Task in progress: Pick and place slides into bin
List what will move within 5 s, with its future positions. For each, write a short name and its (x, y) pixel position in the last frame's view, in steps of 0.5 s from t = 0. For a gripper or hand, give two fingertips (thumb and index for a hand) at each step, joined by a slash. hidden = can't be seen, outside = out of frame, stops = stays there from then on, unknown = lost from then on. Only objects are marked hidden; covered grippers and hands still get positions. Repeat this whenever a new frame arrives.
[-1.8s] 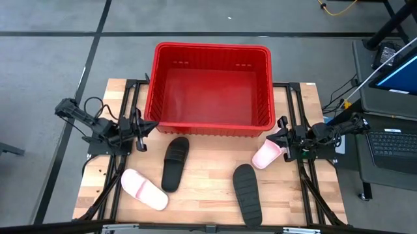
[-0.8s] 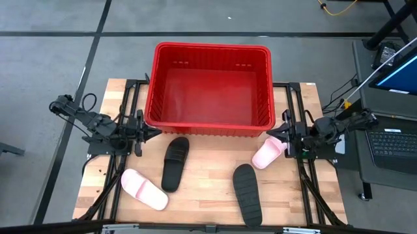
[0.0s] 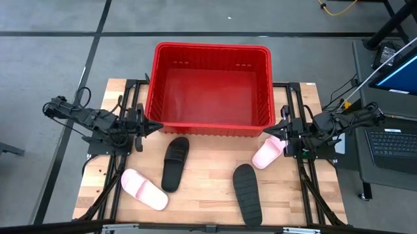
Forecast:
robot's left gripper: (164, 126)/(164, 126) (164, 125)/(164, 125) (164, 125)/(164, 125) (164, 128)/(164, 128) (168, 135)/(168, 135) (167, 131)/(167, 131) (170, 125)/(170, 125) (178, 129)/(178, 129) (178, 129)/(178, 129) (178, 129)/(178, 129) (176, 143)/(176, 143)
robot's right gripper: (263, 131)/(263, 130) (263, 130)/(263, 130) (263, 130)/(263, 130) (263, 131)/(263, 130) (258, 133)/(258, 132) (259, 130)/(259, 130) (261, 130)/(261, 129) (264, 137)/(264, 137) (274, 157)/(274, 157) (276, 162)/(276, 162) (269, 168)/(269, 167)

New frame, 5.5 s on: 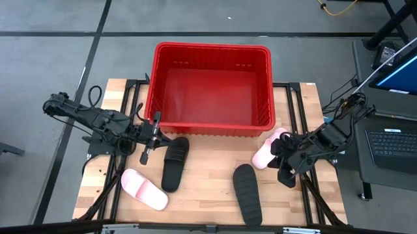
robot's left gripper: (176, 144)/(176, 144) (176, 143)/(176, 144) (177, 137)/(177, 139) (176, 142)/(176, 142) (176, 162)/(176, 162) (174, 165)/(174, 165) (175, 162)/(175, 164) (176, 161)/(176, 168) (176, 155)/(176, 162) stops
robot's right gripper: (269, 167)/(269, 167) (268, 166)/(268, 165) (270, 159)/(270, 158) (270, 159)/(270, 159) (268, 161)/(268, 160) (257, 165)/(257, 164) (247, 167)/(247, 167) (246, 169)/(246, 168) (244, 166)/(244, 166) (243, 162)/(243, 161) (243, 162)/(243, 161)

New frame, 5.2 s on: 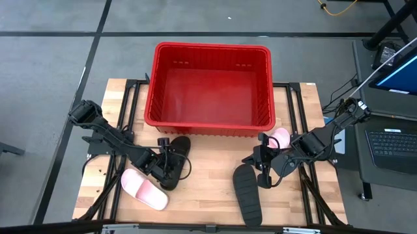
black slide sandal: (175, 162) (175, 162) (176, 164) (177, 168) (180, 177) (191, 174) (198, 158) (202, 142) (202, 126) (200, 107) (203, 96)
robot's left gripper: (177, 152)/(177, 159) (175, 152)/(176, 159) (176, 154)/(176, 156) (180, 159)/(180, 159) (184, 167)/(184, 167) (196, 163)/(196, 163) (202, 143)/(202, 143) (203, 132)/(203, 132) (201, 116)/(201, 116) (199, 94)/(199, 94) (197, 77)/(197, 77)
robot's right gripper: (243, 162)/(243, 161) (242, 162)/(242, 162) (242, 163)/(242, 162) (241, 162)/(241, 161) (241, 162)/(241, 161) (241, 162)/(241, 161) (241, 162)/(241, 161) (238, 165)/(238, 164) (230, 154)/(230, 153) (224, 124)/(224, 123) (229, 97)/(229, 97)

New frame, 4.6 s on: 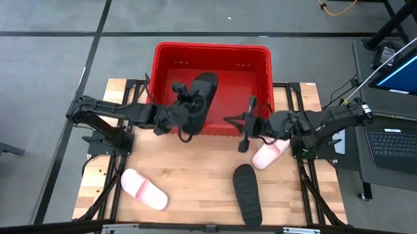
black slide sandal: (200, 103) (204, 94) (207, 85) (210, 76) (217, 78) (222, 80) (222, 82) (223, 85) stops
human hand: outside outside outside outside outside (191, 231)/(185, 230) (193, 228)/(187, 227) (195, 225)/(189, 224) (195, 222)/(188, 222) (196, 220)/(189, 220) (197, 219)/(191, 219)
robot's left gripper: (199, 89)/(199, 89) (196, 74)/(196, 74) (197, 69)/(197, 69) (208, 62)/(208, 63) (216, 63)/(216, 63) (221, 69)/(221, 69) (220, 69)/(220, 70) (221, 74)/(222, 74) (219, 73)/(220, 73) (219, 73)/(219, 73) (220, 77)/(220, 77)
robot's right gripper: (223, 118)/(223, 117) (232, 96)/(232, 95) (231, 93)/(231, 93) (233, 86)/(233, 85) (233, 85)/(234, 85) (234, 87)/(234, 87) (234, 87)/(234, 87) (234, 87)/(234, 87) (233, 88)/(233, 88) (227, 90)/(227, 90) (225, 90)/(225, 90)

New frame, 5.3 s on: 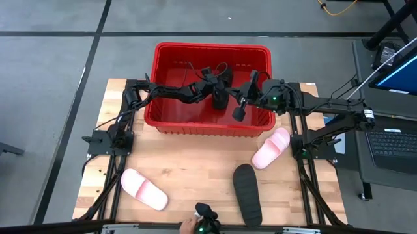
human hand: (197, 219)/(192, 218) (196, 220)/(190, 220) (195, 220)/(189, 221) (196, 221)/(189, 222) (196, 224)/(190, 225) (197, 227)/(190, 227) (197, 228)/(190, 229) outside outside outside outside
robot's left gripper: (220, 78)/(220, 78) (219, 79)/(219, 79) (219, 81)/(219, 81) (219, 80)/(219, 82) (220, 79)/(220, 82) (219, 79)/(220, 82) (221, 81)/(221, 85) (220, 79)/(221, 82) (219, 100)/(219, 100) (204, 120)/(204, 120) (184, 141)/(184, 141)
robot's right gripper: (225, 90)/(225, 90) (225, 90)/(225, 90) (225, 91)/(226, 91) (225, 95)/(225, 94) (225, 96)/(225, 95) (225, 96)/(225, 96) (226, 97)/(226, 97) (227, 99)/(227, 98) (228, 103)/(228, 103) (226, 121)/(227, 121) (231, 150)/(231, 150)

